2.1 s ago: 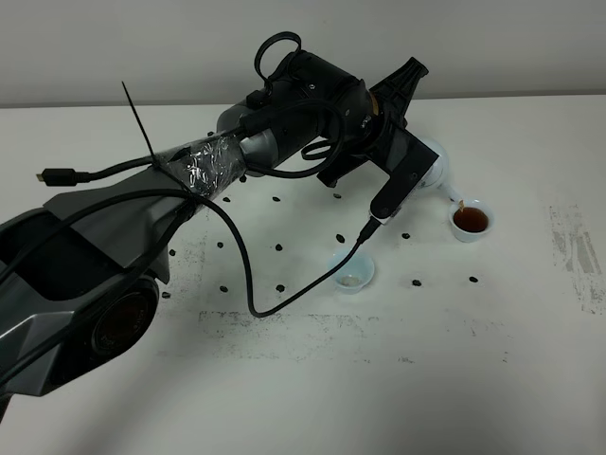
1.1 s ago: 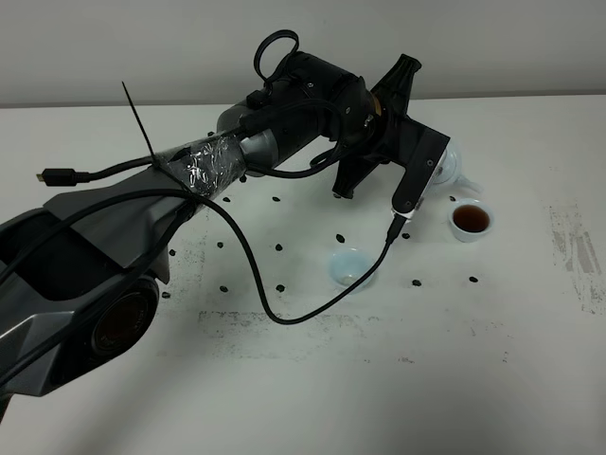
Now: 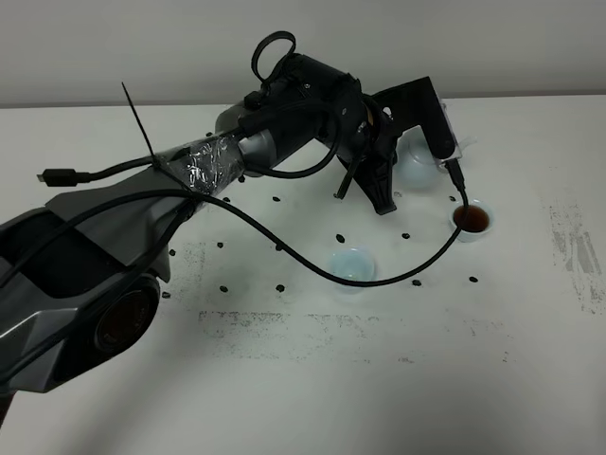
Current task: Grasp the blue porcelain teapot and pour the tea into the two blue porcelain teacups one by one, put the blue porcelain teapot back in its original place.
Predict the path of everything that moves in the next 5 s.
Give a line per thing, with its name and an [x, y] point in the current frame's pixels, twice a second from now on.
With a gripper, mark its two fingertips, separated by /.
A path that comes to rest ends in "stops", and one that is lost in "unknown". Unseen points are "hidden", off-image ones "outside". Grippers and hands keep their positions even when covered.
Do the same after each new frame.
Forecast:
pale blue porcelain teapot: [419, 160] [418, 172] [408, 132] [349, 123] [297, 170] [295, 200] [307, 212] [313, 218] [308, 218] [301, 214] [305, 215]
black robot gripper: [387, 159]/[392, 169] [387, 172]/[392, 181] [376, 133]/[382, 142] [315, 125]/[322, 134] [264, 171]/[268, 181] [261, 189]/[262, 199] [273, 196]/[272, 206] [279, 199]/[277, 209] [277, 195]/[273, 205] [272, 189]/[267, 199] [279, 188]/[273, 197]

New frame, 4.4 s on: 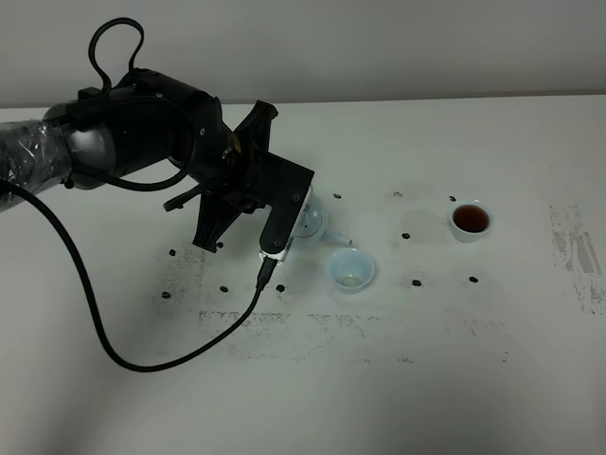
pale blue porcelain teapot: [299, 213] [304, 215] [309, 216] [308, 215] [310, 211] [311, 208] [315, 208] stops
black robot gripper: [270, 190]/[265, 199] [277, 188]/[271, 197] [285, 186]/[278, 195] [286, 184]/[278, 192] [288, 181]/[280, 189] [290, 178]/[282, 185] [294, 178]/[286, 186] [296, 179]/[289, 187] stops

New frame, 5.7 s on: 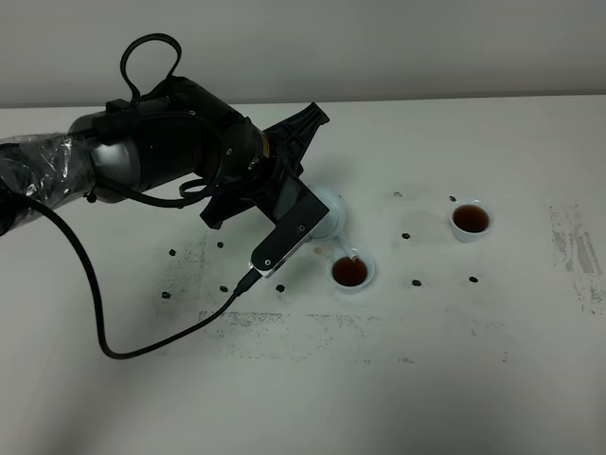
pale blue porcelain teapot: [318, 213] [323, 199] [321, 195] [308, 191] [303, 230] [303, 229] [290, 197] [276, 165] [276, 163] [279, 170] [282, 176]
black robot gripper: [297, 183]/[290, 191] [294, 177]/[289, 187] [287, 187]/[288, 196] [275, 198]/[282, 206] [273, 237]/[280, 245] [273, 236]/[281, 243] [260, 207]/[268, 214] [246, 178]/[254, 185] [246, 177]/[255, 183] [250, 183]/[259, 189] [254, 189]/[262, 194]

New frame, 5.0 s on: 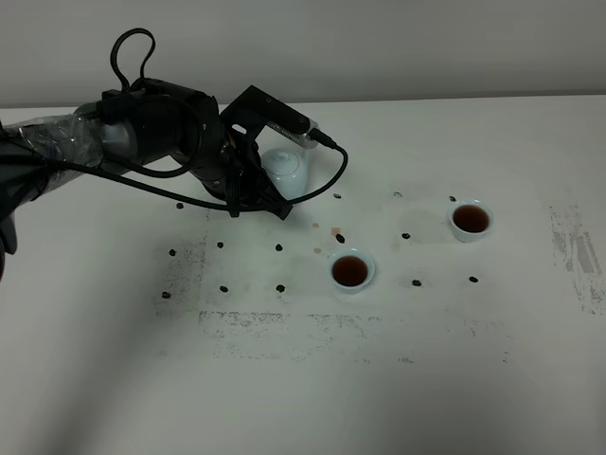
black robot gripper: [254, 189]/[262, 194] [252, 191]/[261, 196] [243, 192]/[265, 202] [201, 158]/[234, 172] [141, 101]/[176, 115] outside outside outside outside outside outside

